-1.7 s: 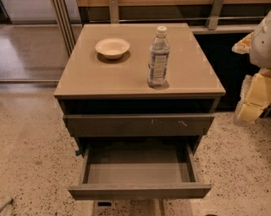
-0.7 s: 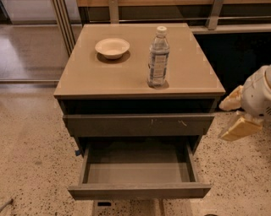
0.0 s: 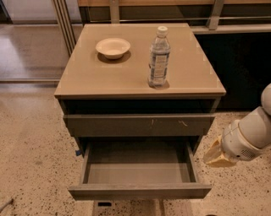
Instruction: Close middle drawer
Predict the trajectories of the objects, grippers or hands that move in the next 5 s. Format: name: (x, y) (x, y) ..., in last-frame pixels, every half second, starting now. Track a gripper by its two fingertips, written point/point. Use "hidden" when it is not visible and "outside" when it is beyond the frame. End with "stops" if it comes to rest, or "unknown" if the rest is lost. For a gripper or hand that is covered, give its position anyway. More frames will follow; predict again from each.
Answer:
grey drawer: (139, 170) (139, 170) (139, 170) (139, 170) (139, 170) (139, 170) (139, 170) (139, 170) (139, 168) (139, 166) (139, 162)
robot gripper: (205, 158)/(207, 163) (203, 161)/(205, 166) (195, 180)/(197, 185) (186, 202)/(188, 206) (182, 213)/(183, 214) (181, 212)/(183, 214) (181, 207)/(182, 212) (179, 199)/(180, 205) (176, 193)/(177, 197) (175, 189)/(176, 192) (174, 185)/(174, 188)

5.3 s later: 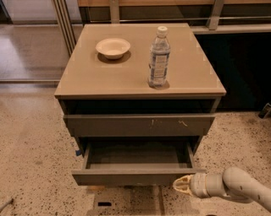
grey drawer: (139, 162) (139, 162) (139, 159) (139, 157) (139, 156) (139, 156) (139, 155) (139, 154) (139, 152) stops
robot gripper: (174, 184)/(174, 187) (170, 179)/(171, 183) (168, 175)/(169, 178) (166, 171)/(167, 174) (166, 169)/(166, 173) (165, 168)/(165, 171) (164, 165)/(163, 168) (166, 162)/(164, 165) (167, 159)/(165, 163) (167, 157)/(165, 160) (166, 156)/(165, 159)

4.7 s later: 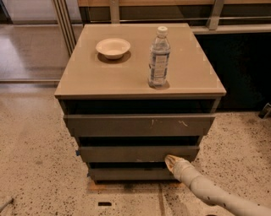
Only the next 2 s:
robot gripper: (167, 156)/(166, 159) (166, 156)/(164, 159) (166, 158)/(165, 162) (166, 162)/(166, 166) (168, 165)/(168, 169)

